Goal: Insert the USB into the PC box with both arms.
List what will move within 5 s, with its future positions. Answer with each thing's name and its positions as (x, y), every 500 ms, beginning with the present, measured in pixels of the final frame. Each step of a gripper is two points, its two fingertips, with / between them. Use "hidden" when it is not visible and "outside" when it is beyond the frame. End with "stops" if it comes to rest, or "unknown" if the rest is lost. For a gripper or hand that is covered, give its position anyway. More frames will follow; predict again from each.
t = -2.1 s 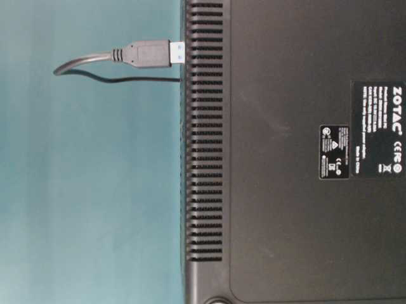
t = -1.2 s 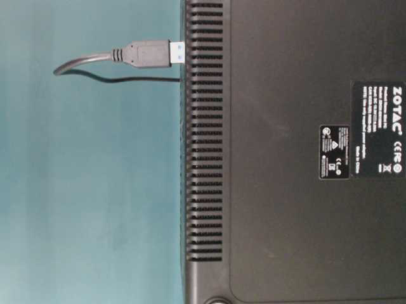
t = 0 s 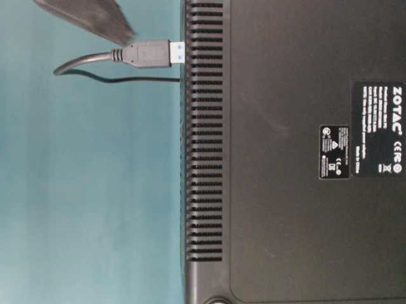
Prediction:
black USB cable plug: (150, 54) (150, 54) (150, 54) (149, 54) (128, 82) (107, 109) (130, 122) (143, 133) (146, 136) (147, 136) (148, 132)
black robot gripper: (133, 37)/(127, 42) (142, 44)/(137, 50) (151, 51)/(147, 58) (159, 58)/(157, 67) (137, 87)/(136, 91) (115, 117)/(115, 115) (139, 129)/(138, 126) (150, 139)/(149, 135) (154, 143)/(153, 138) (155, 143)/(154, 138) (156, 139)/(155, 134)

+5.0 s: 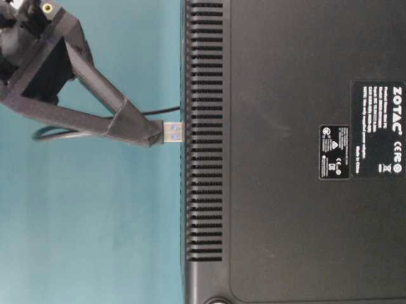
black USB cable plug: (148, 132) (157, 132) (157, 133) (156, 136) (156, 136) (156, 136) (156, 134) (157, 133) (158, 134) (159, 133) (161, 132)
black robot gripper: (156, 139)/(155, 134) (167, 139)/(164, 135) (169, 140)/(165, 136) (173, 133)/(164, 135) (155, 136)/(148, 137) (121, 146)/(119, 142) (125, 142)/(124, 138) (128, 140)/(128, 136) (131, 141)/(131, 137) (134, 139)/(133, 136) (137, 137)/(136, 134)

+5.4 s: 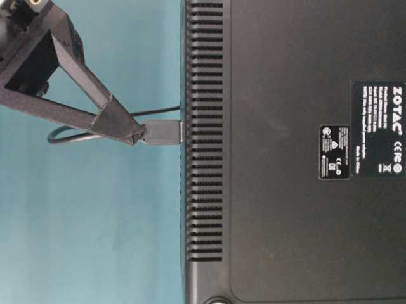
black robot gripper: (140, 136)/(138, 134) (140, 135)/(139, 133) (145, 132)/(142, 132) (156, 126)/(150, 129) (167, 119)/(157, 125) (160, 110)/(149, 119) (110, 82)/(105, 90) (73, 56)/(68, 61) (63, 14)/(57, 19) outside outside

